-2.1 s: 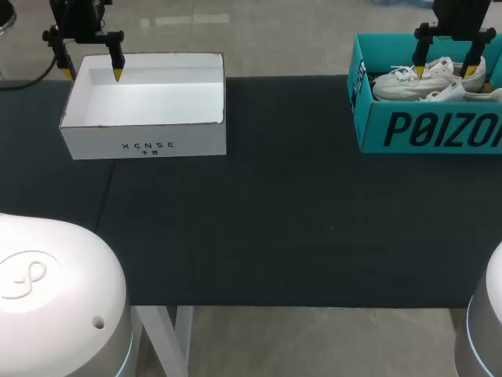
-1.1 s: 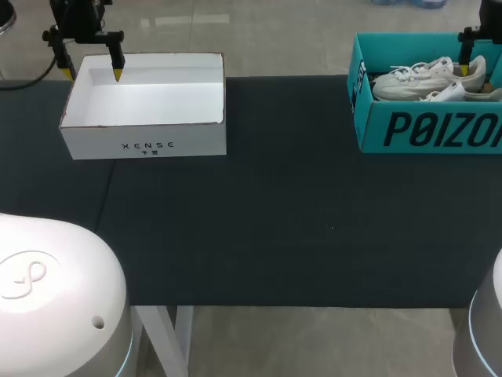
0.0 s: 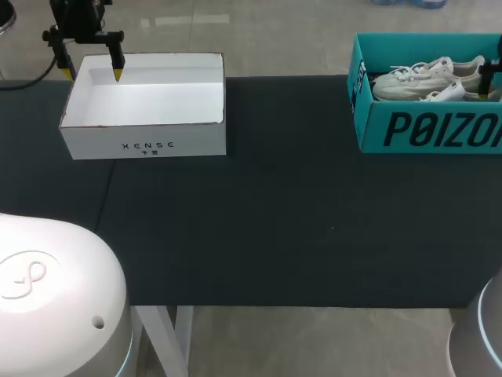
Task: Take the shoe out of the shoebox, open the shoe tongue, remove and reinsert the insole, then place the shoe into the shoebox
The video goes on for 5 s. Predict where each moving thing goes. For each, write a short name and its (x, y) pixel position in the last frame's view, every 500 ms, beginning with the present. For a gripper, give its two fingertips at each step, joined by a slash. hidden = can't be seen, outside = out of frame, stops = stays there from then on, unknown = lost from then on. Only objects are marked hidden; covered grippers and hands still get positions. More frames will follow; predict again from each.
white sneaker: (442, 109) (441, 109) (441, 95) (430, 79) (413, 68) (403, 72) (373, 117) (325, 171) (301, 191) (295, 195) (294, 196)
blue and black insole: hidden hidden hidden hidden hidden (398, 84) (371, 124) (323, 176) (300, 196) (294, 200) (293, 201)
robot's right gripper: (484, 103)/outside (487, 113)/outside (500, 101)/outside outside (474, 69)/(479, 69) (476, 74)/(481, 74) (444, 116)/(450, 116) (389, 171)/(394, 171) (365, 196)/(370, 196) (343, 188)/(365, 186) (360, 179)/(402, 165)

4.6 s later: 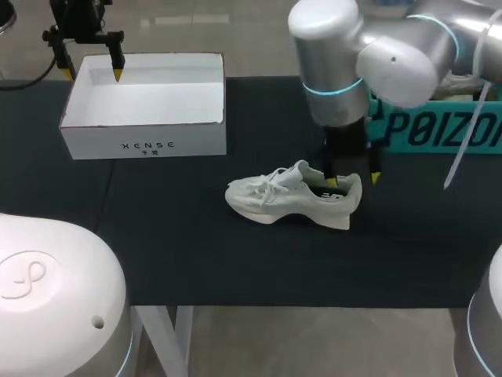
robot's right gripper: (340, 185)/(369, 181) (366, 180)/(406, 164) (378, 178)/(401, 157) (384, 181)/(391, 149) (385, 195)/(395, 164) (370, 216)/(376, 186) (360, 215)/(364, 185) (351, 217)/(352, 187) (340, 222)/(340, 192) (340, 214)/(338, 188) (344, 209)/(342, 184)

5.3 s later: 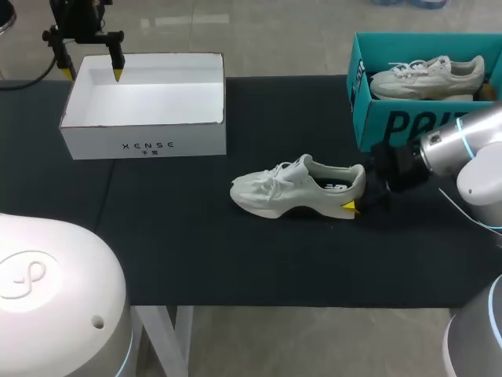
robot's left gripper: (78, 80)/(117, 80) (98, 88)/(136, 87) (137, 102)/(176, 102) (148, 116)/(188, 113) (217, 127)/(257, 124) (263, 144)/(303, 141) (280, 161)/(320, 163) (280, 163)/(308, 168) (279, 157)/(281, 157) (254, 157)/(255, 157) (224, 185)/(254, 180)

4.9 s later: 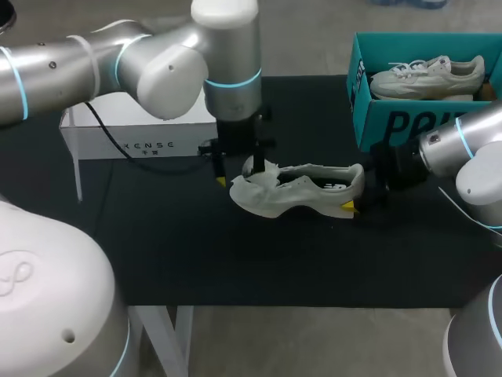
robot's left gripper: (230, 182)/(254, 179) (217, 176)/(257, 172) (230, 119)/(268, 128) (271, 97)/(299, 116) (289, 112)/(298, 137) (312, 133)/(311, 138) (319, 157)/(319, 157) (328, 171)/(328, 171) (326, 179)/(326, 179) (325, 179)/(325, 179) (318, 188)/(318, 188)

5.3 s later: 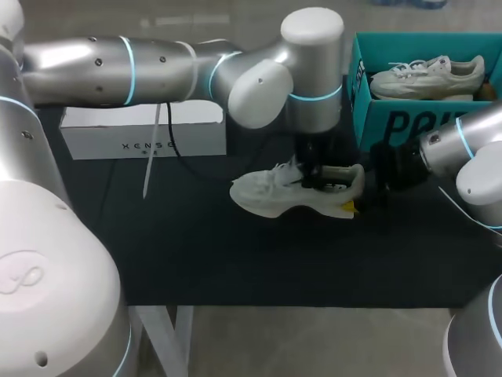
blue and black insole: (296, 192) (296, 193) (296, 194) (296, 194) (296, 191) (296, 185) (299, 174) (311, 162) (322, 153) (342, 108) (337, 106)
robot's left gripper: (315, 194)/(315, 194) (310, 203)/(309, 206) (310, 192)/(307, 207) (303, 193)/(301, 206) (299, 197)/(299, 197) (294, 185)/(294, 186) (297, 173)/(297, 174) (312, 153)/(313, 153) (322, 144)/(322, 145) (336, 104)/(336, 104) (322, 101)/(322, 101)

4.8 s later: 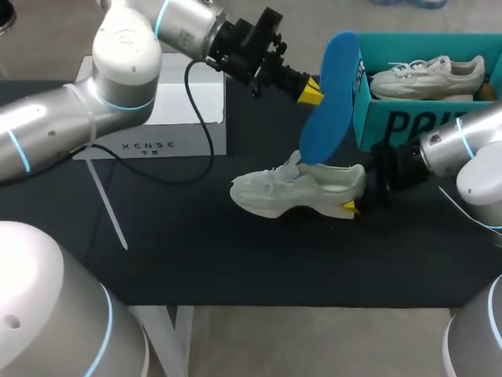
blue and black insole: (331, 101) (348, 118) (343, 137) (334, 156) (321, 155) stops
robot's left gripper: (321, 100)/(321, 100) (336, 115)/(336, 115) (344, 136)/(344, 136) (320, 154)/(319, 155) (304, 154)/(303, 154) stops
robot's right gripper: (344, 208)/(342, 184) (344, 208)/(342, 184) (344, 208)/(342, 184) (344, 208)/(342, 184) (344, 208)/(342, 184) (348, 213)/(346, 185) (355, 199)/(361, 171) (349, 186)/(360, 156) (333, 179)/(345, 149) (350, 180)/(356, 148) (351, 179)/(353, 148)

